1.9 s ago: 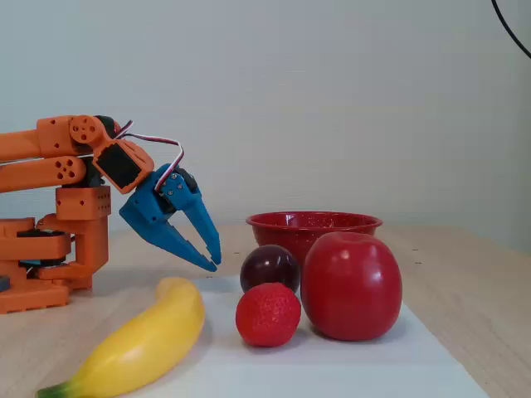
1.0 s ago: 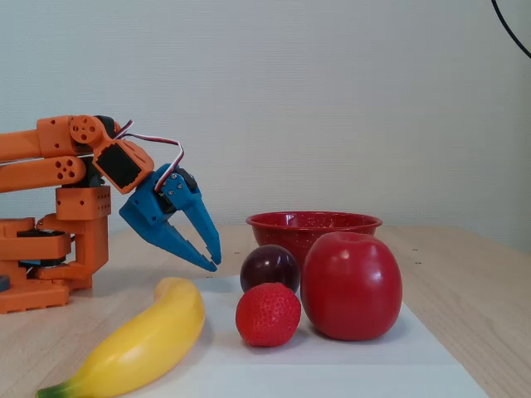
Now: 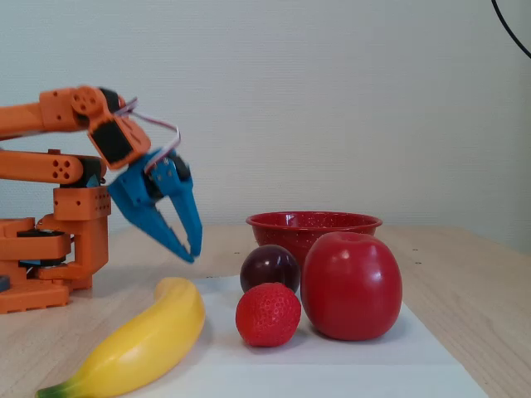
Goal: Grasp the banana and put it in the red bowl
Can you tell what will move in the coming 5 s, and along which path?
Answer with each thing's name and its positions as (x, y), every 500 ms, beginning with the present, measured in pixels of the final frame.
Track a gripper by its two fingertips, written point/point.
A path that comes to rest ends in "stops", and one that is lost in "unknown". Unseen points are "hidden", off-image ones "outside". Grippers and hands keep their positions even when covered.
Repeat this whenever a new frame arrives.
yellow banana: (143, 346) (143, 346) (143, 346) (143, 346) (143, 346) (143, 346) (143, 346) (128, 344) (110, 296) (149, 210) (235, 136)
blue robot gripper: (192, 261)/(197, 255) (175, 208)/(182, 203) (163, 195)/(171, 192) (138, 219)/(162, 222) (139, 257)/(211, 260) (128, 294)/(247, 282) (120, 327)/(240, 326) (131, 333)/(206, 347) (123, 294)/(184, 308) (161, 226)/(219, 232) (235, 160)/(283, 152)

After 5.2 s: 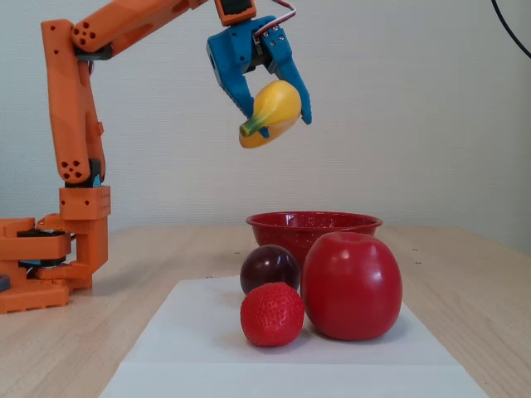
yellow banana: (271, 114) (288, 139) (294, 196) (319, 214) (309, 216) (306, 216) stops
blue robot gripper: (266, 137)/(308, 123) (285, 158)/(316, 133) (292, 214)/(320, 190) (281, 228)/(322, 207) (293, 175)/(300, 170) (262, 178)/(269, 172) (232, 182)/(237, 175) (219, 201)/(223, 194) (218, 231)/(222, 224) (218, 260)/(221, 254) (217, 266)/(221, 260)

